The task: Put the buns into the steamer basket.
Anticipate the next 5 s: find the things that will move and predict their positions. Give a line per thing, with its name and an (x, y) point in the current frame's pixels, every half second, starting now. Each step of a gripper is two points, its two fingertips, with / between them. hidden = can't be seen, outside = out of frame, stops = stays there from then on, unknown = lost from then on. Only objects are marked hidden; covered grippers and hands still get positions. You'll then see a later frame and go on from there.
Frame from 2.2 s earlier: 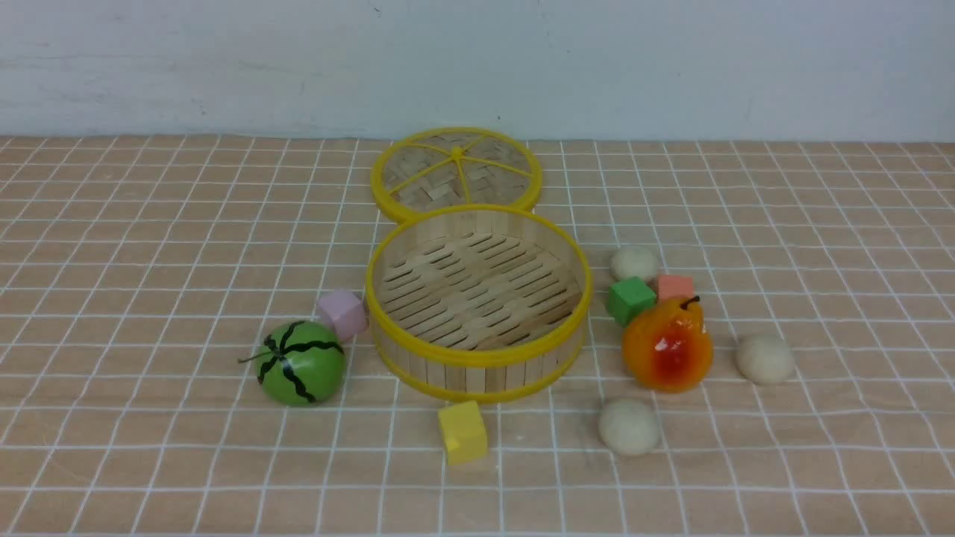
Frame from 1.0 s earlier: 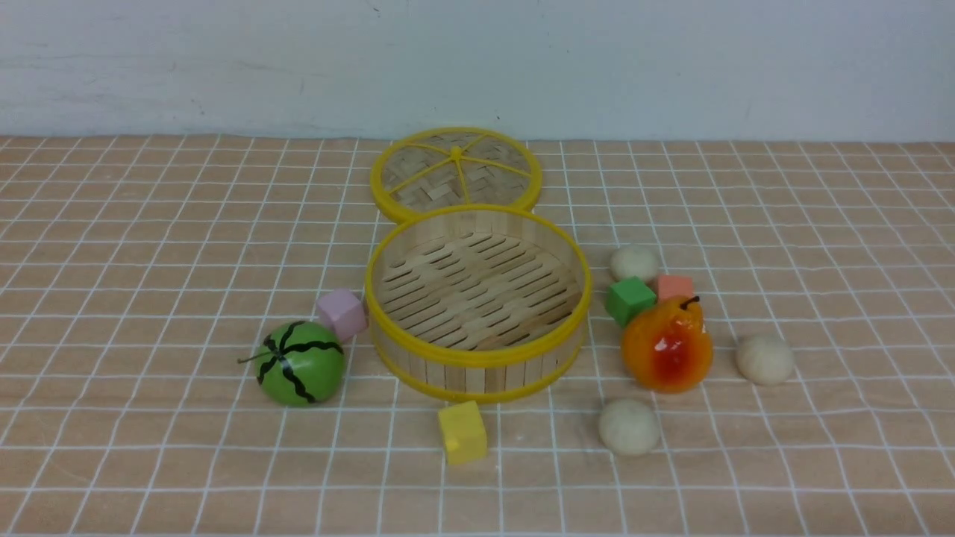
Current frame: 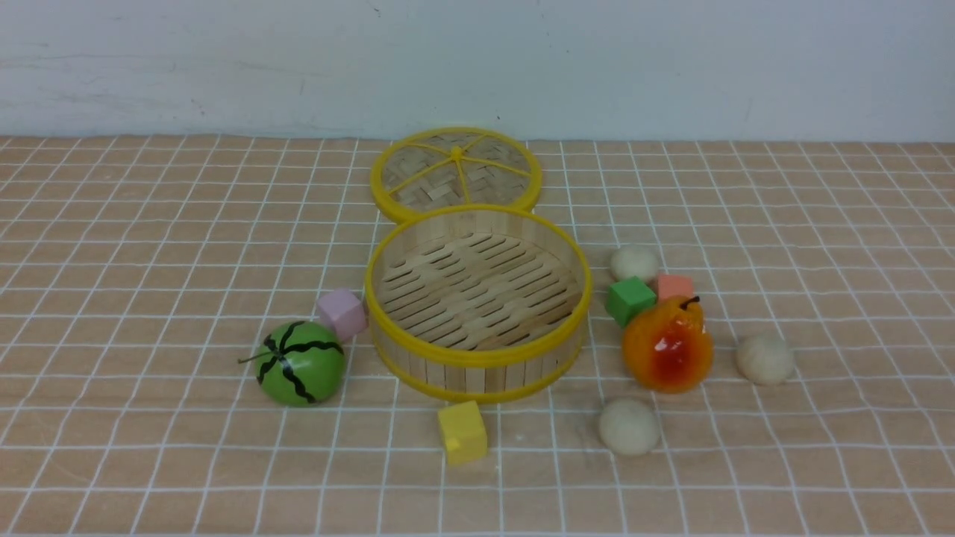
white bun: (628, 427) (628, 427) (628, 427) (628, 427) (628, 428) (617, 395) (566, 295) (505, 276) (479, 306) stops
robot's right gripper: outside (883, 271)/(908, 267) (699, 335)/(720, 324) (616, 392)/(642, 379) (616, 416)/(641, 404) (624, 418)/(626, 417) (571, 274)/(573, 273) (482, 296)/(486, 295) (465, 280)/(506, 268) (732, 282)/(781, 268) (756, 327)/(785, 324)

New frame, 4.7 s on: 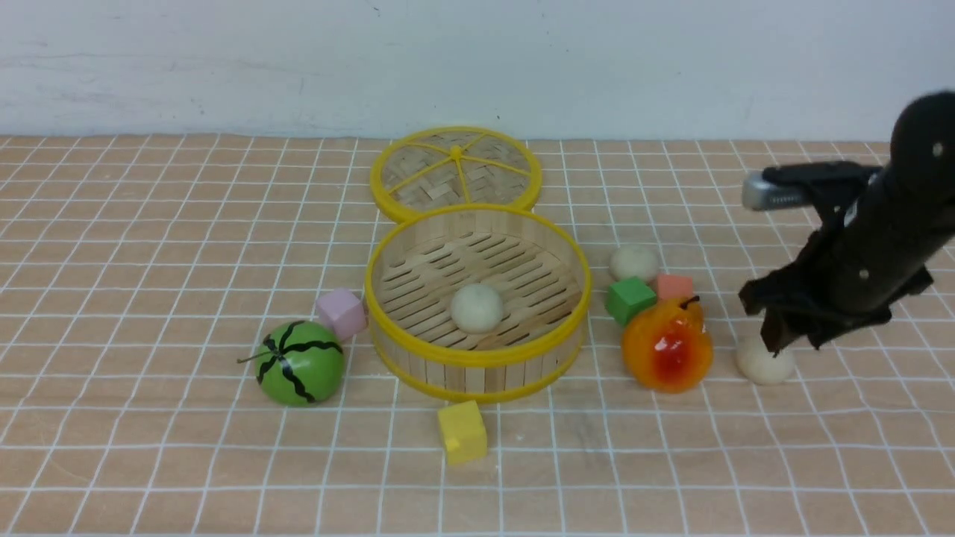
white bun: (764, 358) (764, 358) (672, 330) (579, 302) (525, 289) (527, 300) (530, 310) stops
white bun: (634, 264) (634, 264) (634, 264) (634, 264) (634, 264) (634, 264) (634, 264) (634, 264) (583, 241) (508, 242) (506, 256)
robot's right gripper: (763, 338)/(804, 332) (754, 347)/(783, 344) (767, 348)/(770, 348) (615, 189)/(618, 189) (531, 310)/(535, 309) (516, 280)/(560, 265) (636, 210)/(676, 204) (629, 255)/(657, 256) (625, 204)/(627, 204) (506, 235)/(508, 235) (505, 234)/(538, 230)

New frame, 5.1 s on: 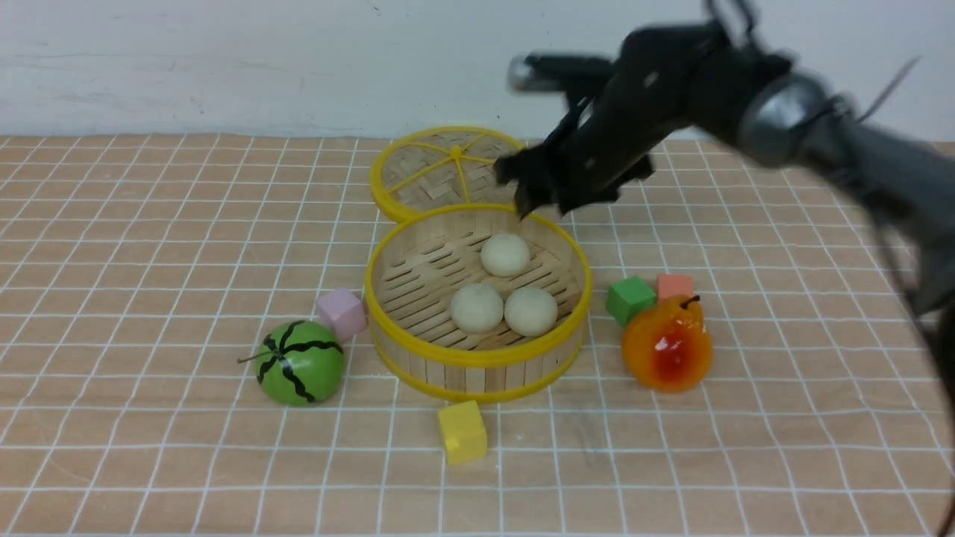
robot's right gripper: (520, 203)/(558, 201) (819, 153)/(842, 147) outside outside outside outside outside outside stops

